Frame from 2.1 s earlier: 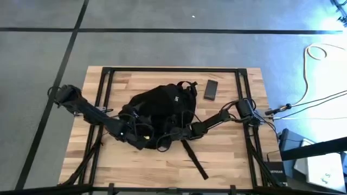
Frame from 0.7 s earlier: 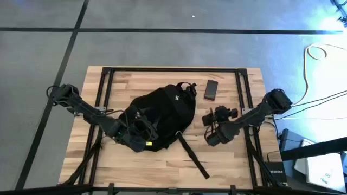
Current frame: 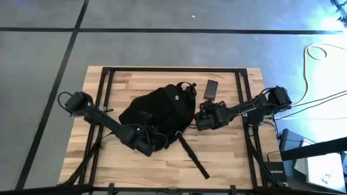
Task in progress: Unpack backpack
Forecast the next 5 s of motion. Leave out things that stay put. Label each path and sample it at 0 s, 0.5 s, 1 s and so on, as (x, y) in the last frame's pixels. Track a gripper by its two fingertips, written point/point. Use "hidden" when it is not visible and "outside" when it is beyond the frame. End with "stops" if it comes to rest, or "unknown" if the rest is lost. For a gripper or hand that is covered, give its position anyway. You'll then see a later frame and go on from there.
smartphone: (211, 90) hidden hidden hidden hidden (213, 120) (213, 120) (211, 119) (207, 122) (203, 126) (201, 127)
left gripper: (152, 120)/(145, 114) (151, 118)/(146, 113) (151, 116)/(147, 112) (151, 115)/(147, 112) stops
right gripper: (201, 106)/(214, 100) (202, 101)/(215, 98) (203, 96)/(216, 96) (204, 96)/(216, 97) (206, 107)/(216, 107) (209, 122)/(219, 119) (209, 124)/(219, 121) (208, 124)/(218, 120) (204, 127)/(214, 122) (199, 131)/(209, 126) (197, 131)/(207, 126)

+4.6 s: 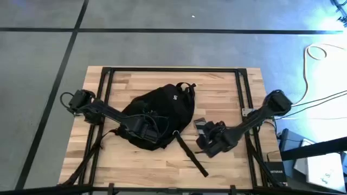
right gripper: (198, 132)/(208, 126) (197, 131)/(207, 126) (196, 130)/(206, 125) (195, 130)/(205, 126) (194, 130)/(204, 125) (194, 129)/(203, 125) (193, 128)/(202, 124) (193, 126)/(201, 124) (192, 127)/(201, 126) (187, 132)/(194, 132) (177, 139)/(183, 136)

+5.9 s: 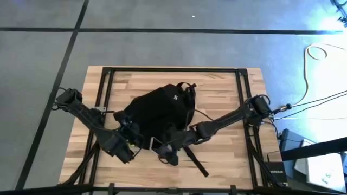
black backpack: (158, 117) (158, 117) (158, 117) (158, 114) (157, 111) (157, 111) (157, 111) (157, 111) (159, 106) (162, 101) (164, 97)
smartphone: (159, 147) (150, 127) (152, 127) (155, 127) (156, 120) (159, 123) (162, 125) (165, 124) (169, 121) (170, 116) (170, 112)
left gripper: (139, 124)/(132, 115) (140, 138)/(133, 129) (142, 141)/(135, 131) (143, 142)/(136, 131) (144, 143)/(137, 131) (145, 143)/(138, 131) (145, 143)/(138, 131) (145, 143)/(138, 131) (146, 142)/(139, 131) (147, 142)/(141, 131) (147, 142)/(143, 131)
right gripper: (158, 151)/(162, 141) (150, 134)/(156, 123) (151, 133)/(157, 123) (154, 132)/(159, 122) (154, 125)/(159, 115) (156, 127)/(161, 118) (158, 129)/(162, 120) (160, 128)/(164, 119) (163, 124)/(167, 115) (165, 120)/(169, 111) (164, 116)/(169, 108)

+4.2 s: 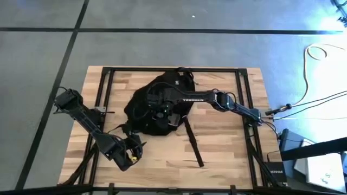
black backpack: (160, 103) (163, 99) (164, 97) stops
smartphone: (170, 119) (171, 115) (168, 111) (164, 106) (162, 104) stops
left gripper: (147, 142)/(139, 131) (147, 142)/(142, 131) (147, 142)/(143, 131) (147, 142)/(143, 131) (147, 143)/(143, 132) (147, 143)/(144, 132) (147, 143)/(144, 132) (148, 143)/(144, 132) (153, 141)/(149, 131) (159, 142)/(156, 131) (162, 141)/(158, 128)
right gripper: (164, 122)/(169, 113) (165, 118)/(169, 110) (163, 114)/(169, 107) (159, 111)/(168, 104) (157, 109)/(168, 103) (157, 109)/(168, 103) (156, 110)/(169, 102) (155, 113)/(170, 105) (159, 120)/(174, 111) (165, 127)/(176, 116) (168, 131)/(177, 118)

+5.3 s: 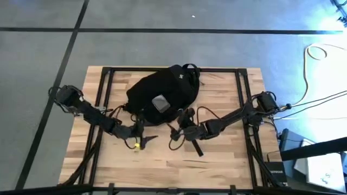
left gripper: (158, 136)/(151, 119) (158, 132)/(152, 115) (157, 125)/(152, 111) (157, 120)/(153, 106) stops
right gripper: (166, 123)/(178, 111) (165, 121)/(177, 108) (162, 115)/(174, 104) (161, 110)/(171, 100) (161, 109)/(170, 99) (153, 109)/(162, 99) (152, 107)/(160, 98) stops

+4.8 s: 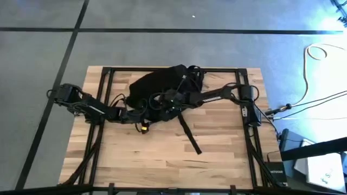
black backpack: (165, 94) (165, 92) (167, 91) (169, 90) (169, 90) (172, 98) (178, 106) (181, 106) stops
left gripper: (157, 121)/(153, 106) (157, 121)/(153, 106) (156, 122)/(153, 107) (155, 123)/(152, 108) (150, 123)/(149, 106) (144, 116)/(142, 103) (142, 113)/(139, 103) (144, 115)/(142, 106) stops
right gripper: (153, 105)/(159, 97) (152, 105)/(158, 98) (153, 105)/(159, 97) (154, 104)/(160, 96) (158, 105)/(165, 96) (165, 110)/(172, 102) (165, 115)/(172, 106) (158, 113)/(163, 103) (154, 110)/(155, 101) stops

